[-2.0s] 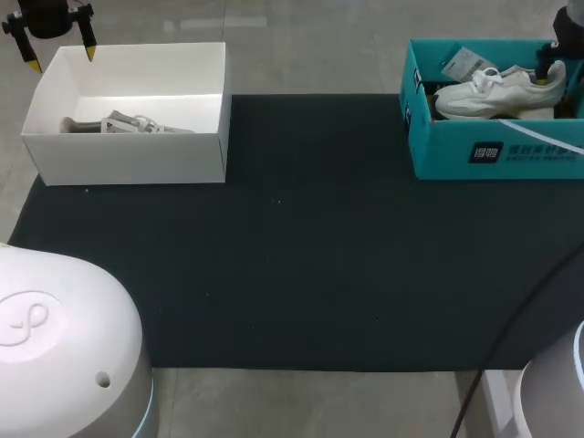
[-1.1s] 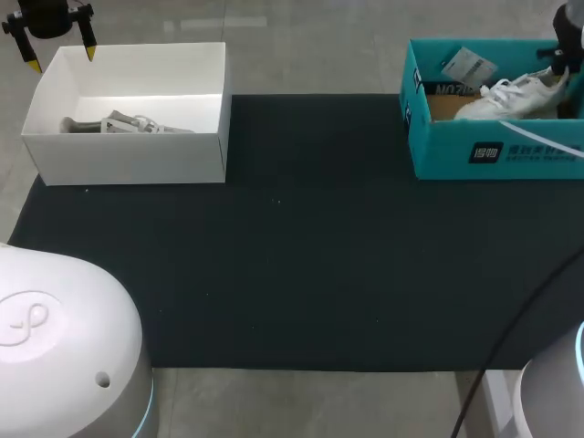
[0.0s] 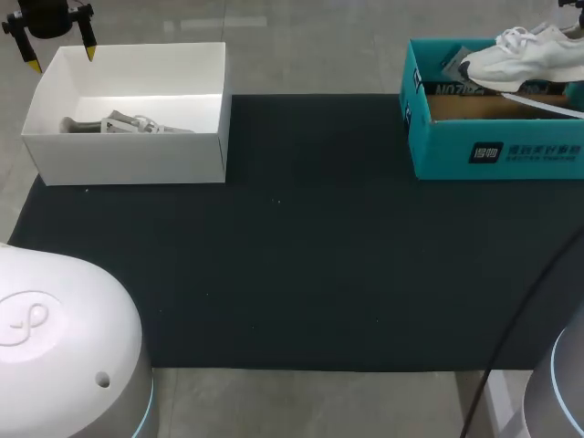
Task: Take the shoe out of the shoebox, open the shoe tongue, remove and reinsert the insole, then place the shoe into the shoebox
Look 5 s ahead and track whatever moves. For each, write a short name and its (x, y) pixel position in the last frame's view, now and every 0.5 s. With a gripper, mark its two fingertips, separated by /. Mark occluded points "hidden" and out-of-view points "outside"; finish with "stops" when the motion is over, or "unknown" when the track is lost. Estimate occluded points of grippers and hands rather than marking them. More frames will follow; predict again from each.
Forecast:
white sneaker: (529, 61) (529, 27) (532, 5) (532, 1) (533, 2) (530, 2) (513, 5) (488, 23) (465, 60) (435, 93) (405, 121)
right gripper: (582, 38)/(582, 40) outside outside outside outside outside outside outside (536, 29)/(550, 30) (506, 63)/(520, 64) (480, 91)/(493, 93)

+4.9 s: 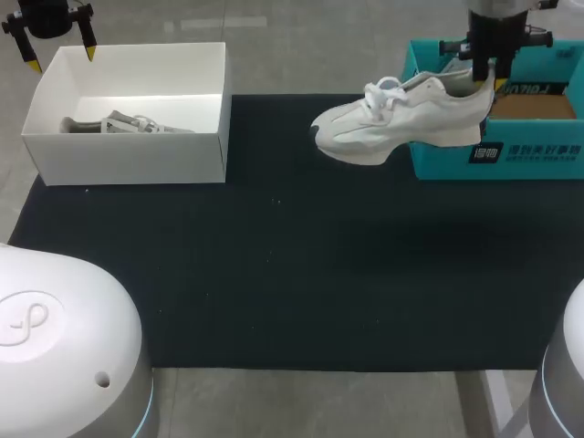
white sneaker: (406, 119) (399, 129) (395, 129) (360, 165) (337, 178) (322, 181) (333, 167) (334, 193) (334, 228) (335, 248) (339, 252)
right gripper: (481, 89)/(495, 90) (474, 99)/(488, 101) (471, 102)/(485, 104) (436, 134)/(450, 136) (412, 149)/(428, 151) (398, 158)/(414, 161) (409, 159)/(424, 165) (406, 179)/(422, 184) (399, 206)/(416, 210) (399, 227)/(415, 230) (405, 234)/(421, 238)

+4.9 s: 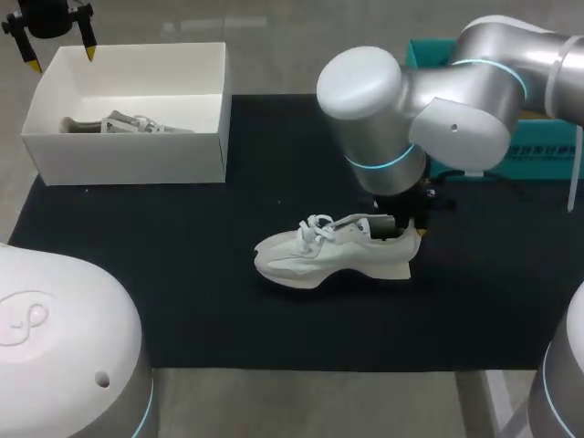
right gripper: (404, 234)/(421, 237) (408, 237)/(423, 241) (397, 241)/(425, 246) (373, 220)/(415, 232) (349, 200)/(404, 218) (349, 199)/(404, 215) (365, 190)/(396, 208) (390, 176)/(383, 197) (411, 171)/(395, 204) (408, 166)/(411, 206) (409, 170)/(413, 210)

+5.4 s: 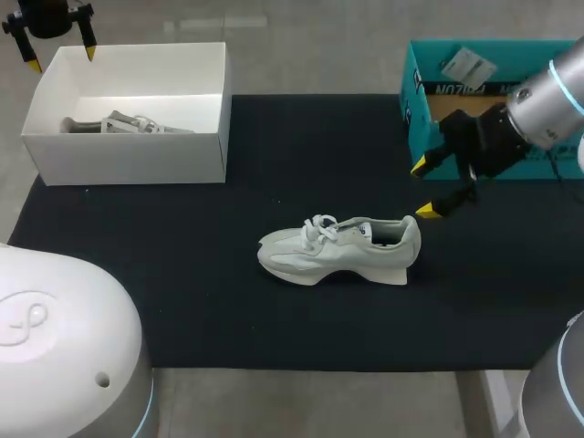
left gripper: (41, 73)/(91, 61) (41, 73)/(91, 61) (41, 73)/(91, 61) (41, 73)/(91, 61) (41, 73)/(91, 61) (41, 73)/(91, 61) (44, 76)/(92, 60) (53, 80)/(93, 55) (66, 79)/(92, 45) (117, 86)/(129, 53) (153, 91)/(150, 71)
right gripper: (411, 172)/(415, 213) (421, 209)/(423, 251) (414, 226)/(411, 269) (397, 232)/(393, 271) (389, 237)/(385, 273) stops

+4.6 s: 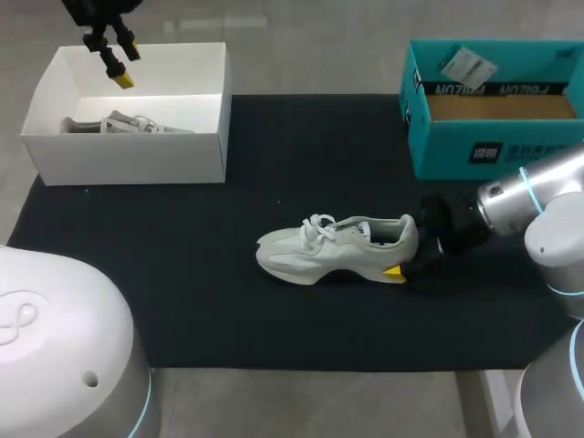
left gripper: (129, 88)/(139, 56) (159, 91)/(153, 75) (158, 97)/(151, 81) (177, 89)/(148, 73) (211, 99)/(168, 87) (245, 120)/(196, 111) (264, 136)/(212, 128) (277, 150)/(224, 143) (302, 168)/(247, 162) (341, 198)/(285, 192) (367, 223)/(311, 215)

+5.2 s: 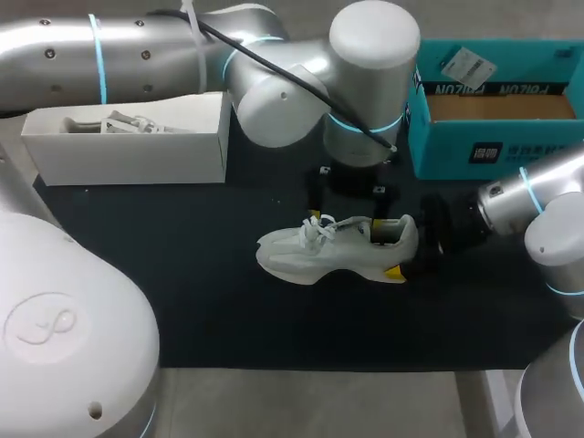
left gripper: (374, 231)/(318, 222) (373, 233)/(319, 222) (370, 235)/(318, 223) (358, 229)/(315, 223) (340, 225)/(325, 224) (318, 213)/(308, 213) (298, 206)/(292, 206) (292, 216)/(281, 218) (287, 227)/(269, 230) (324, 208)/(282, 204) (339, 206)/(293, 188)

